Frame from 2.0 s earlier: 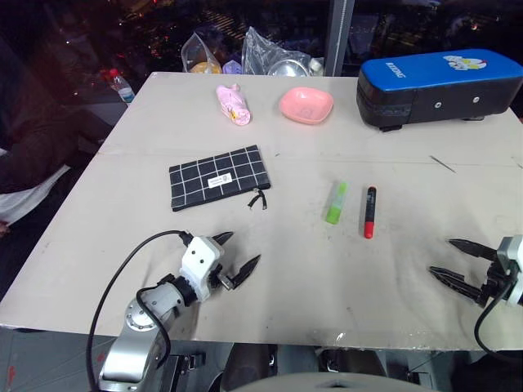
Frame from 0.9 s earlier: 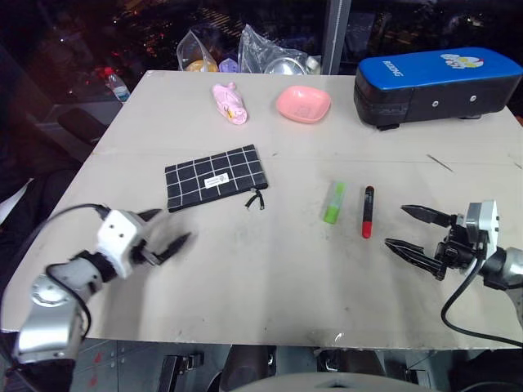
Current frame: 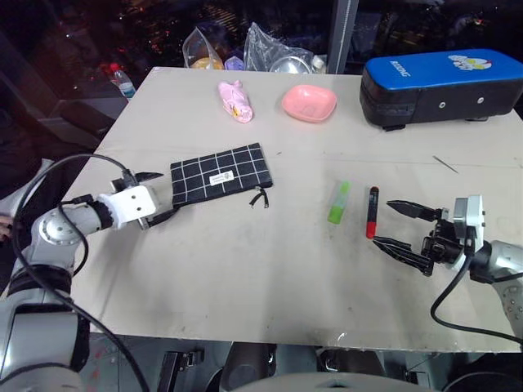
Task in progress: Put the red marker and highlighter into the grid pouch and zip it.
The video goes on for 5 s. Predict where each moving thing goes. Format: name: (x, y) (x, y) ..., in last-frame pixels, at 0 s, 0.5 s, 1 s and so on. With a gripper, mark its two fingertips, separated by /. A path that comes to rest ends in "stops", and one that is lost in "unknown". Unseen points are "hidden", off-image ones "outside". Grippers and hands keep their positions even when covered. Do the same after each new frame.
black grid pouch: (221, 174) (221, 173) (214, 174) (217, 174) (223, 173) (237, 171) (246, 171) (253, 169) (263, 161) (266, 151) (266, 144)
left gripper: (163, 174)/(180, 207) (185, 163)/(201, 198) (155, 171)/(172, 207) (119, 171)/(141, 205) (152, 159)/(167, 193) (189, 166)/(200, 199) (219, 175)/(224, 210) (230, 176)/(234, 209) (240, 161)/(248, 191) (250, 149)/(258, 174) (260, 152)/(266, 159)
right gripper: (387, 202)/(372, 238) (387, 200)/(372, 236) (387, 200)/(371, 235) (382, 199)/(366, 234) (388, 195)/(370, 229) (399, 188)/(378, 220) (399, 189)/(377, 221) (398, 190)/(376, 222) (397, 189)/(374, 222) stops

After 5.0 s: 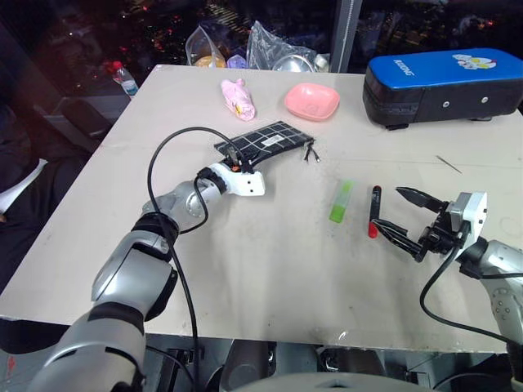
black grid pouch: (266, 144) (290, 149) (309, 156) (314, 160) (317, 161) (320, 163) (322, 165) (323, 167) (325, 169) (321, 166) (320, 166)
left gripper: (260, 152)/(266, 159) (275, 154)/(278, 158) (293, 162)/(296, 165) (297, 169)/(300, 172) (300, 170)/(302, 173) (302, 170)/(305, 174) stops
right gripper: (395, 188)/(371, 220) (385, 167)/(360, 195) (369, 155)/(342, 172) (350, 159)/(336, 166) (342, 160)/(339, 164) (335, 166)/(332, 170) (322, 175)/(320, 179) (307, 183)/(305, 187) (300, 189)/(297, 198) (319, 177)/(313, 202) (348, 166)/(346, 170)

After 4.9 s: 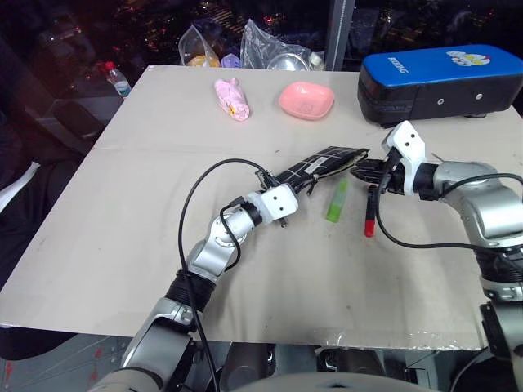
black grid pouch: (320, 166) (320, 165) (313, 163) (307, 158) (313, 156) (317, 154) (318, 154) (322, 155) (323, 159) (318, 156) (307, 150)
red and black marker: (371, 211) (371, 211) (371, 211) (371, 211) (371, 211) (375, 201) (393, 151) (357, 151) (332, 159) (313, 160) (297, 157)
left gripper: (304, 173)/(306, 176) (304, 172)/(306, 176) (306, 171)/(308, 174) (304, 167)/(306, 170) (301, 163)/(304, 166) (300, 160)/(302, 163) (300, 159)/(302, 163) (303, 159)/(305, 162) (305, 160)/(308, 164) (299, 160)/(301, 163) (289, 157)/(292, 160)
right gripper: (353, 167)/(351, 171) (328, 162)/(326, 166) (328, 150)/(317, 158) (325, 142)/(315, 152) (358, 181)/(338, 191) (381, 199)/(359, 209) (401, 160)/(392, 168) (367, 150)/(365, 157) (334, 153)/(333, 161) (343, 144)/(331, 167) (353, 159)/(329, 183)

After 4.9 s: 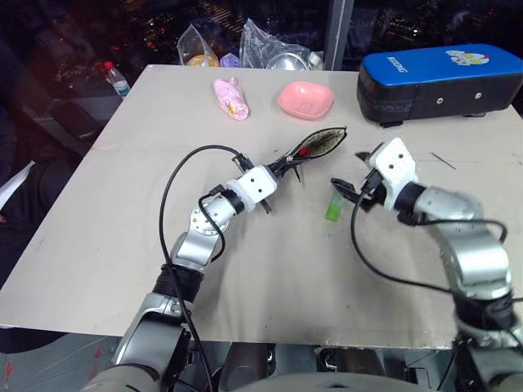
black grid pouch: (307, 150) (307, 150) (306, 150) (308, 150) (317, 152) (328, 156) (334, 159) (337, 161) stops
red and black marker: (297, 157) (296, 157) (296, 157) (297, 157) (305, 158) hidden hidden (322, 166) (322, 166) (322, 166) hidden
green highlighter: (337, 201) (340, 200) (335, 199) (357, 170) (369, 141) (347, 149) (344, 157) (349, 162) stops
left gripper: (289, 157)/(292, 160) (289, 157)/(291, 160) (288, 157)/(291, 160) (290, 157)/(292, 160) (297, 158)/(300, 161) (306, 160)/(309, 164) (311, 162)/(314, 166) stops
right gripper: (355, 154)/(330, 180) (348, 182)/(325, 195) (340, 201)/(324, 206) (366, 178)/(358, 183) (380, 141)/(375, 153) (355, 141)/(352, 156) (353, 139)/(346, 163) (364, 126)/(350, 167) (372, 140)/(349, 171) (365, 160)/(352, 171) (355, 163)/(351, 168)

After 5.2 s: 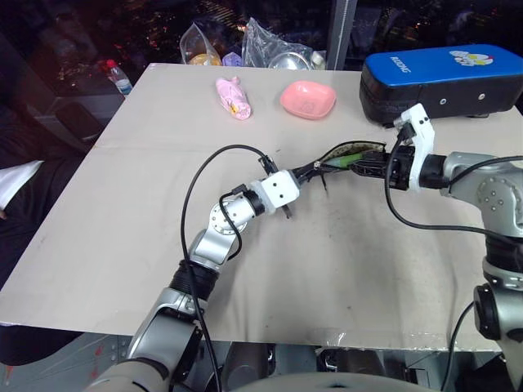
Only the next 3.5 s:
black grid pouch: (340, 160) (338, 169) (340, 171) (345, 171) (352, 177) (353, 179) (352, 178) (345, 176)
green highlighter: (344, 161) (338, 168) (333, 172) (339, 174) (345, 178) (346, 179) (346, 179) hidden
left gripper: (315, 163)/(317, 167) (312, 172)/(315, 175) (313, 175)/(315, 178) (317, 174)/(320, 177) (324, 179)/(327, 182) (327, 180)/(329, 184) (326, 180)/(328, 184) (320, 180)/(322, 183)
right gripper: (351, 163)/(348, 167) (345, 167)/(342, 171) (341, 172)/(335, 181) (355, 178)/(345, 198) (342, 189)/(323, 206) (320, 196)/(315, 200) (333, 189)/(330, 194) (380, 176)/(378, 179)

